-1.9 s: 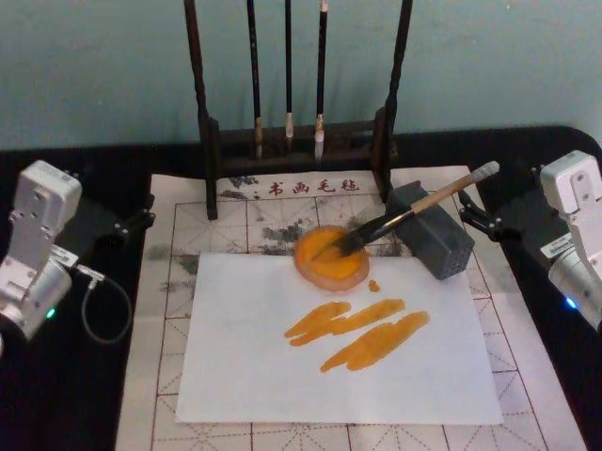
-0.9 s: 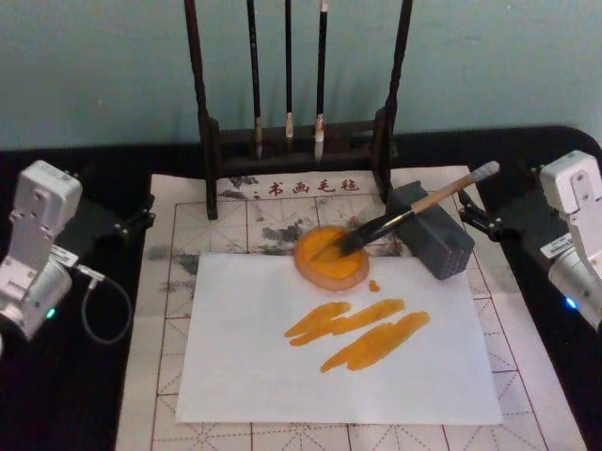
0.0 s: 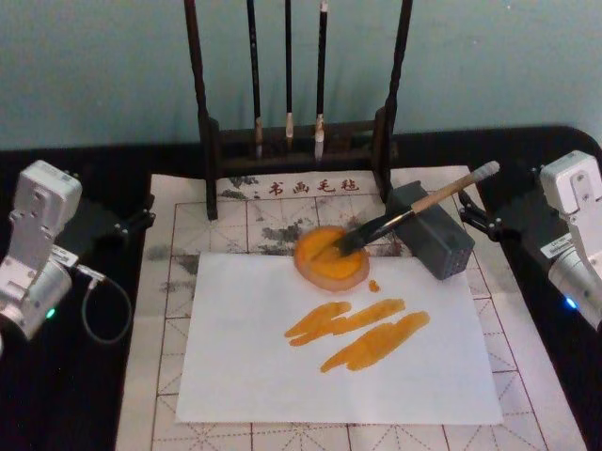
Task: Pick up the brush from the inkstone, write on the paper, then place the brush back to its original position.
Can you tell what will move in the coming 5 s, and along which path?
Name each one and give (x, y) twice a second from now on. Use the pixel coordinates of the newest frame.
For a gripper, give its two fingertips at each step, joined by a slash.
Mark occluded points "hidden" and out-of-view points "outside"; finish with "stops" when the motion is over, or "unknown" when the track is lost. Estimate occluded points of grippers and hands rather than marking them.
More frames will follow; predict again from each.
robot's right gripper: (463, 191)/(518, 161) (470, 188)/(525, 161) (479, 191)/(532, 176) (476, 183)/(520, 184) (463, 175)/(497, 187) (451, 170)/(477, 190) (452, 171)/(478, 190) (460, 167)/(478, 194) (464, 162)/(477, 194) (459, 160)/(471, 193) (460, 160)/(471, 193)

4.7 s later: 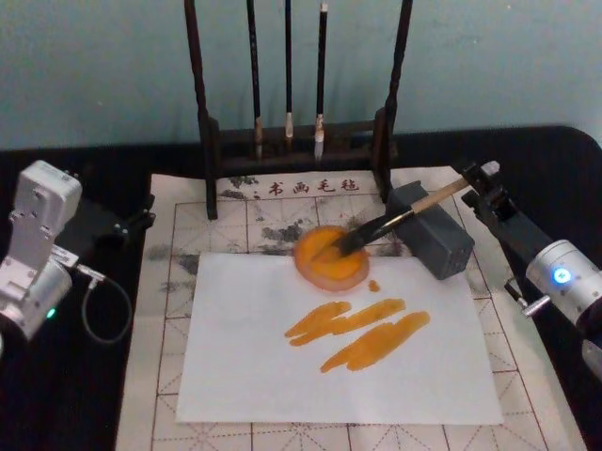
large calligraphy brush with wooden handle: (400, 216) (400, 216) (400, 216) (400, 216) (400, 216) (406, 205) (413, 186) (416, 185) (412, 194) (398, 205) (383, 216)
robot's right gripper: (459, 160)/(471, 193) (460, 161)/(471, 192) (462, 167)/(469, 185) (466, 175)/(468, 181) (466, 175)/(468, 181) (475, 166)/(477, 172) (485, 140)/(487, 146) (480, 135)/(483, 139) (470, 141)/(474, 143) (457, 152)/(461, 153) (436, 158)/(440, 158)

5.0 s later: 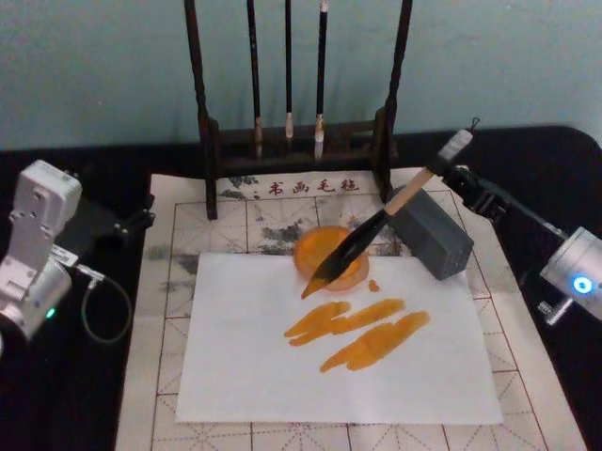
large calligraphy brush with wooden handle: (383, 216) (358, 223) (334, 231) (315, 238) (309, 246) (312, 250) (318, 251) (329, 249) (340, 247) (351, 244) (355, 235)
robot's right gripper: (436, 158)/(440, 158) (404, 161)/(408, 162) (378, 167)/(382, 167) (356, 174)/(361, 173) (348, 181)/(353, 181) (349, 187)/(354, 186) (357, 188)/(362, 187) (369, 186)/(374, 185) (384, 184)/(389, 183) (396, 182)/(401, 181) (400, 174)/(405, 174)

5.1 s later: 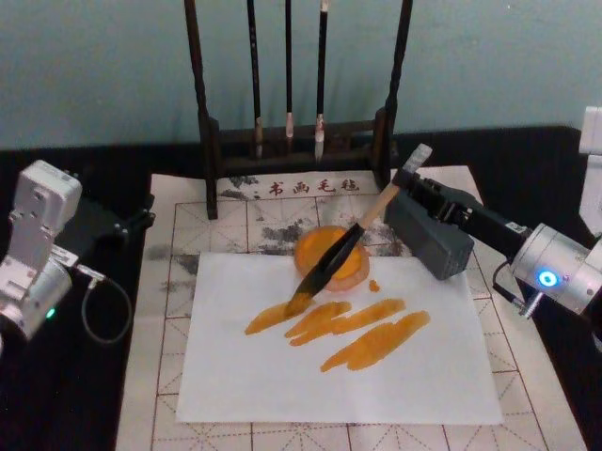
large calligraphy brush with wooden handle: (356, 233) (357, 220) (358, 216) (367, 206) (384, 197) (396, 194) (397, 199) (395, 206) (395, 211) stops
robot's right gripper: (401, 171)/(406, 171) (408, 160)/(412, 161) (408, 158)/(413, 159) (423, 149)/(427, 151) (445, 141)/(449, 144) (458, 144)/(462, 147) (456, 152)/(460, 156) (456, 161)/(461, 165) (455, 170)/(459, 175) (455, 175)/(459, 179) (456, 176)/(460, 181)

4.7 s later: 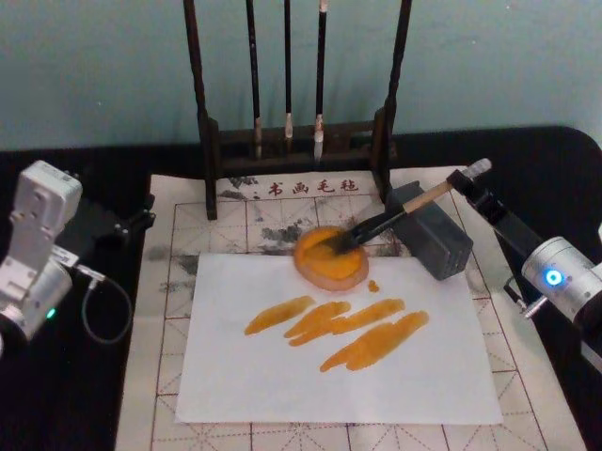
robot's right gripper: (455, 176)/(460, 180) (456, 177)/(460, 181) (456, 177)/(460, 181) (451, 172)/(462, 184) (446, 166)/(468, 189) (450, 164)/(472, 188) (467, 192)/(505, 201) (486, 219)/(536, 217) stops

